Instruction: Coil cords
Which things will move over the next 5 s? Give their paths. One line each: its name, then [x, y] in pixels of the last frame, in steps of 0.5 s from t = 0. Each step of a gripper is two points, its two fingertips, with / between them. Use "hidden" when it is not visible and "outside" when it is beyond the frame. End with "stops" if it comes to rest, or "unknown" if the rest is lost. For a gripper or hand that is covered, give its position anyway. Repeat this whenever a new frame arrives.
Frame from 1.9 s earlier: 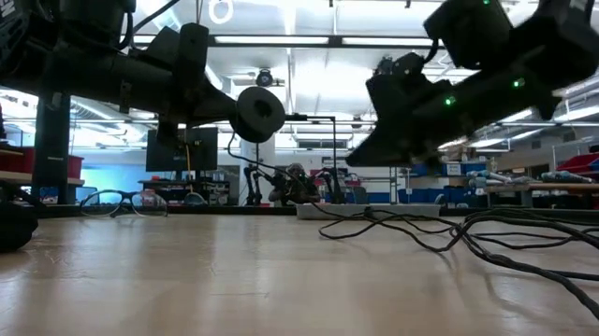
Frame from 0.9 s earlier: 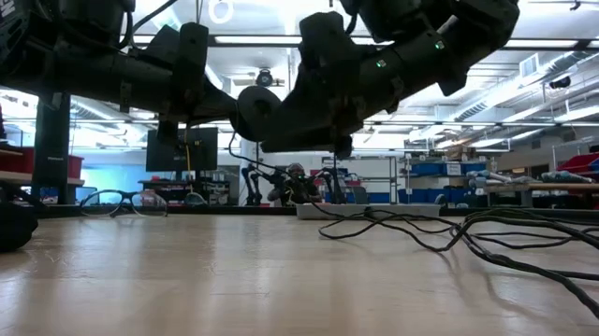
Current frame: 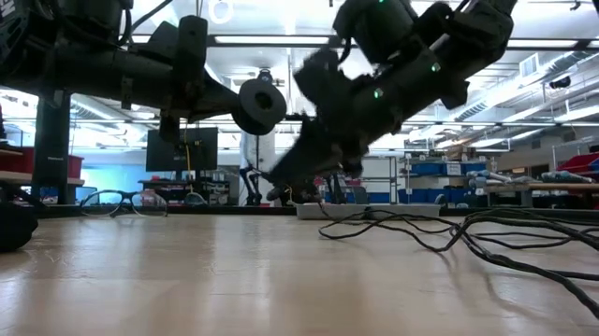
grey spool: [259, 107] [257, 117] [261, 123] [265, 123] [260, 119] [248, 114] [246, 115] [246, 115] [247, 113] [251, 110] [260, 109]
black cord: [470, 234] [476, 231] [477, 228] [472, 230] [470, 233] [471, 234] [469, 237] [468, 237] [467, 236] [466, 232] [453, 227]
robot's left gripper: [246, 103]/[246, 103] [245, 113]/[245, 113] [244, 118]/[244, 118] [258, 119]/[258, 119] [247, 112]/[247, 112] [234, 109]/[234, 109] [234, 111]/[234, 111] [234, 111]/[234, 111] [234, 111]/[234, 111] [236, 109]/[236, 109] [246, 102]/[246, 102]
robot's right gripper: [274, 181]/[274, 181] [303, 177]/[303, 177] [283, 82]/[283, 82] [239, 98]/[239, 98] [270, 165]/[271, 165] [314, 186]/[316, 185] [352, 169]/[353, 170] [307, 178]/[312, 181] [299, 197]/[305, 198] [304, 189]/[304, 189] [328, 123]/[328, 123]

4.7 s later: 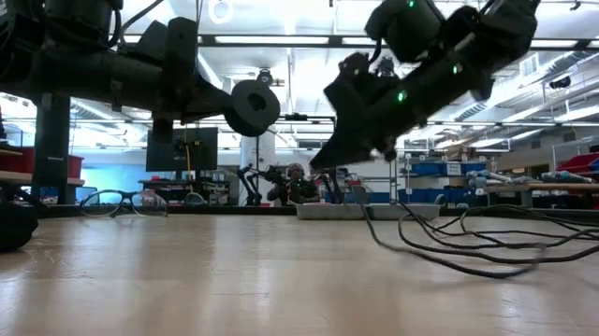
grey spool: [252, 108] [265, 110] [278, 111] [271, 99] [261, 103] [252, 110] [251, 112] [251, 106] [252, 98] stops
black cord: [465, 231] [444, 225] [423, 220] [422, 219] [421, 219] [419, 219] [420, 219] [432, 217] [448, 214] [448, 217] [449, 220]
robot's left gripper: [240, 105]/[240, 105] [254, 109]/[254, 109] [267, 104]/[267, 104] [262, 94]/[262, 94] [239, 107]/[239, 107] [239, 107]/[239, 107] [239, 109]/[239, 109] [239, 103]/[239, 103] [239, 97]/[239, 97] stops
robot's right gripper: [314, 164]/[314, 164] [317, 85]/[317, 85] [266, 115]/[267, 115] [290, 160]/[293, 160] [366, 178]/[368, 179] [347, 149]/[348, 150] [317, 177]/[320, 176] [365, 178]/[365, 178] [524, 130]/[525, 130] [521, 102]/[523, 103] [418, 75]/[422, 83]

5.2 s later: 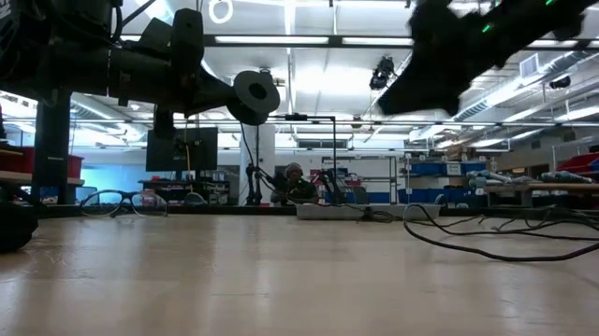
grey spool: [253, 98] [253, 97] [253, 97] [254, 103] [252, 112] [250, 110] [250, 105] [249, 101] stops
black cord: [449, 221] [449, 221] [449, 222] [455, 215] [452, 208] [447, 210] [442, 214] [437, 219] stops
robot's left gripper: [240, 96]/[240, 96] [240, 95]/[240, 95] [240, 95]/[240, 95] [242, 98]/[242, 98] [239, 109]/[239, 109] [236, 104]/[236, 104] [235, 101]/[235, 101] [235, 98]/[235, 98] [236, 97]/[236, 97] stops
robot's right gripper: [374, 108]/[377, 115] [303, 182]/[308, 185] [289, 215]/[290, 215] [319, 156]/[319, 157] [264, 81]/[264, 81] [232, 152]/[233, 152] [293, 217]/[298, 218] [404, 200]/[407, 207] [318, 159]/[321, 164] [290, 185]/[292, 187] [326, 198]/[326, 198]

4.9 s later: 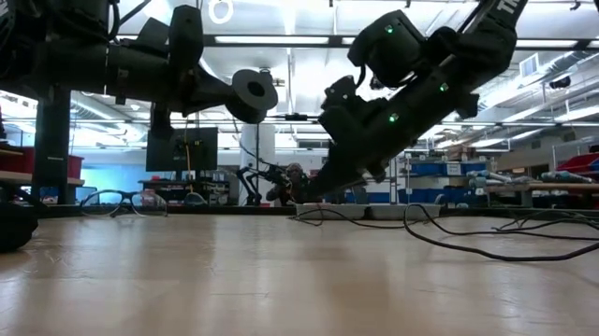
grey spool: [251, 96] [250, 111] [248, 118] [247, 114] [246, 105] [246, 101] [246, 98] [247, 96] stops
black cord: [436, 219] [441, 203] [443, 202] [444, 214] [441, 220] [440, 220] [440, 220] [440, 220] [441, 220] [446, 218] [451, 217]
robot's left gripper: [238, 94]/[238, 94] [239, 109]/[239, 109] [236, 115]/[236, 115] [234, 110]/[234, 110] [233, 100]/[233, 100] [233, 98]/[233, 98] [233, 96]/[233, 96] [235, 94]/[235, 94] stops
robot's right gripper: [309, 197]/[309, 197] [323, 113]/[323, 113] [242, 64]/[242, 64] [231, 131]/[231, 131] [283, 199]/[285, 200] [354, 200]/[355, 202] [280, 181]/[282, 183] [262, 191]/[264, 192] [265, 196]/[270, 198] [268, 198]/[268, 198] [299, 181]/[299, 181]

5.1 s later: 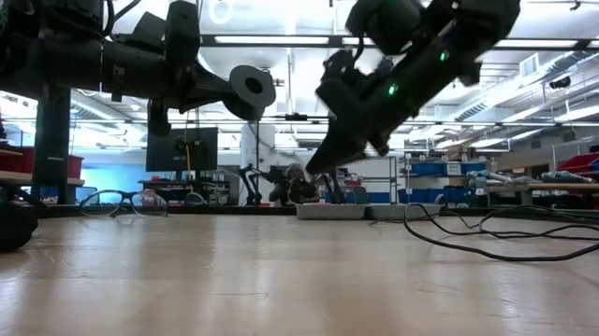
grey spool: [249, 92] [248, 105] [248, 108] [248, 112] [251, 104] [255, 91] [258, 81] [258, 73] [257, 70] [250, 72] [248, 84]
black cord: [452, 217] [435, 194] [431, 185] [425, 181] [431, 193] [444, 212] [443, 210] [441, 208] [447, 211] [452, 214] [446, 207]
robot's left gripper: [236, 92]/[236, 92] [235, 102]/[235, 102] [235, 105]/[235, 105] [235, 109]/[235, 109] [237, 106]/[237, 106] [242, 89]/[242, 89] [244, 84]/[244, 84] [244, 76]/[244, 76] [243, 72]/[243, 72] [234, 72]/[234, 72] [235, 83]/[235, 83]
robot's right gripper: [309, 169]/[310, 169] [321, 87]/[321, 87] [284, 41]/[284, 41] [240, 6]/[240, 6] [218, 24]/[218, 24] [238, 70]/[238, 70] [238, 69]/[238, 69] [264, 108]/[264, 108] [262, 106]/[262, 106] [356, 172]/[356, 172] [314, 102]/[314, 102]

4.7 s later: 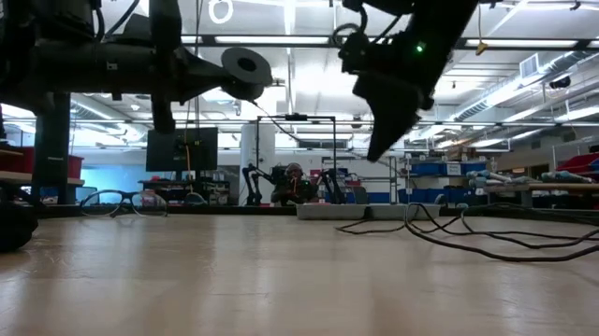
grey spool: [246, 74] [250, 93] [253, 100] [254, 100] [254, 103] [254, 98] [254, 94] [251, 96] [248, 104] [244, 116] [241, 120]
black cord: [454, 215] [441, 203] [437, 206] [438, 209] [439, 208] [449, 213] [459, 217] [463, 219] [458, 222] [449, 225] [449, 226]
robot's left gripper: [232, 75]/[232, 75] [236, 90]/[236, 90] [242, 98]/[242, 98] [242, 96]/[242, 96] [242, 102]/[242, 102] [242, 95]/[242, 95] [241, 93]/[241, 93] [238, 93]/[238, 93] [234, 99]/[234, 99] [231, 111]/[231, 111] [230, 119]/[230, 119]
robot's right gripper: [369, 157]/[370, 157] [288, 82]/[288, 82] [257, 95]/[257, 95] [276, 151]/[276, 151] [249, 76]/[249, 76] [350, 159]/[350, 159] [430, 196]/[430, 196] [453, 167]/[453, 168] [444, 143]/[444, 151] [365, 149]/[369, 157] [249, 163]/[256, 167]

